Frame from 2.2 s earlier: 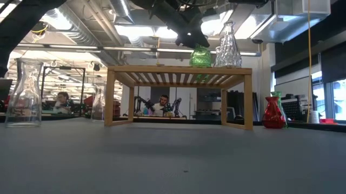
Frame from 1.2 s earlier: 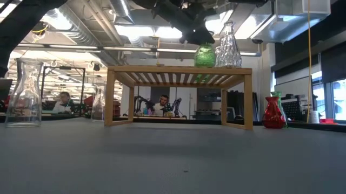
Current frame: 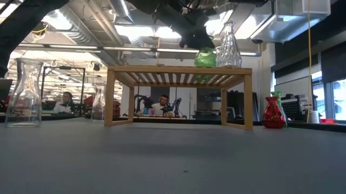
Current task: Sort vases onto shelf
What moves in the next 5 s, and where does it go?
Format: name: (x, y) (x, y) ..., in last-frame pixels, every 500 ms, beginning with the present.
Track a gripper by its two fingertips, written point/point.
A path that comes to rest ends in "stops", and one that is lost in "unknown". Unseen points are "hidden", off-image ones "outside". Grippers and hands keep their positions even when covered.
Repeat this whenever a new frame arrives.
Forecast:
robot's left gripper: (210, 49)/(215, 46) (208, 49)/(214, 45) (202, 43)/(208, 41) (203, 41)/(209, 38) (205, 45)/(211, 43) (205, 46)/(211, 43) (203, 48)/(211, 44) (200, 40)/(209, 36) (185, 22)/(193, 16) (165, 12)/(168, 0) outside
robot's right gripper: outside/(229, 0) outside/(229, 0) outside/(229, 1) outside outside outside outside outside outside outside (241, 1)/(242, 7)

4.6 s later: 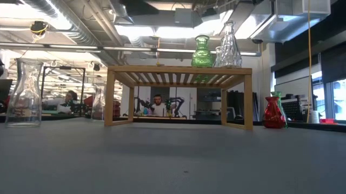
robot's left gripper: (159, 12)/outside outside outside outside stops
robot's right gripper: outside (246, 1)/(248, 7) (263, 30)/(270, 34) (272, 61)/(281, 61) (271, 80)/(287, 79) (269, 84)/(285, 83) (267, 91)/(281, 91) (268, 96)/(282, 95) stops

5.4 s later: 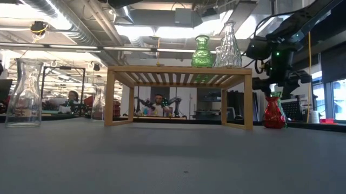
green fluted tapered vase: (277, 110) (276, 110) (277, 106) (277, 92) (276, 80) (277, 73) (274, 70) (272, 66) (262, 69) (244, 77) (225, 91)
robot's left gripper: outside outside outside outside outside outside outside outside outside (147, 5)/outside (153, 38)/(149, 15)
robot's right gripper: (268, 99)/(282, 97) (270, 98)/(277, 97) (268, 96)/(275, 95) (270, 81)/(277, 80) (270, 69)/(277, 69) (271, 63)/(278, 63) (268, 56)/(274, 58) (265, 55)/(271, 57) (266, 42)/(270, 47) (255, 38)/(254, 43) (211, 57)/(210, 59)

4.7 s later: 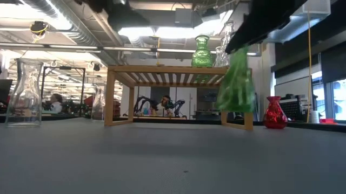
green fluted tapered vase: (237, 80) (218, 97) (213, 101) (212, 100) (212, 100) (213, 101) (213, 80) (204, 36) (198, 24) (195, 25) (198, 29)
robot's left gripper: (150, 22)/outside (156, 45)/(154, 21) (170, 59)/(173, 34) (194, 83)/(211, 68) (215, 76)/(235, 60) (220, 73)/(230, 64) (222, 63)/(228, 56) (210, 4)/outside (202, 6)/outside (200, 7)/(203, 1) (202, 7)/(205, 2)
robot's right gripper: (234, 45)/(233, 49) (207, 62)/(206, 64) (220, 47)/(213, 57) (281, 9)/(262, 22) (287, 26)/(269, 37) (280, 24)/(266, 34) outside/(269, 16) outside outside outside outside

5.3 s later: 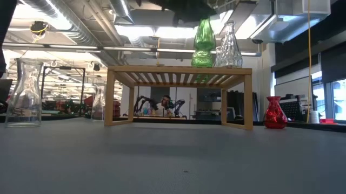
green fluted tapered vase: (205, 33) (207, 45) (208, 50) stops
robot's left gripper: (210, 16)/(214, 12) (213, 38)/(217, 34) (212, 40)/(217, 37) (210, 41)/(217, 36) (208, 23)/(215, 17) outside (147, 2)/outside (100, 37)/(106, 24) (62, 46)/(71, 41) (46, 42)/(56, 38) (44, 38)/(55, 33)

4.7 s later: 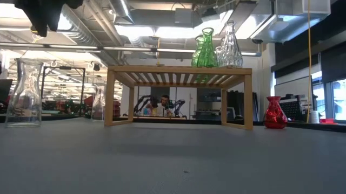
clear wide-mouthed glass vase: (25, 93) (25, 93) (25, 93) (25, 93) (25, 93) (25, 93) (28, 92) (39, 85) (62, 67) (104, 34) (149, 10)
robot's left gripper: (45, 38)/(55, 33) (31, 50)/(41, 48) (33, 53)/(42, 52) (32, 54)/(44, 52) (35, 53)/(48, 51) (23, 66)/(35, 67) (20, 74)/(29, 75) (36, 75)/(41, 75) (57, 48)/(62, 42) (96, 12)/outside outside

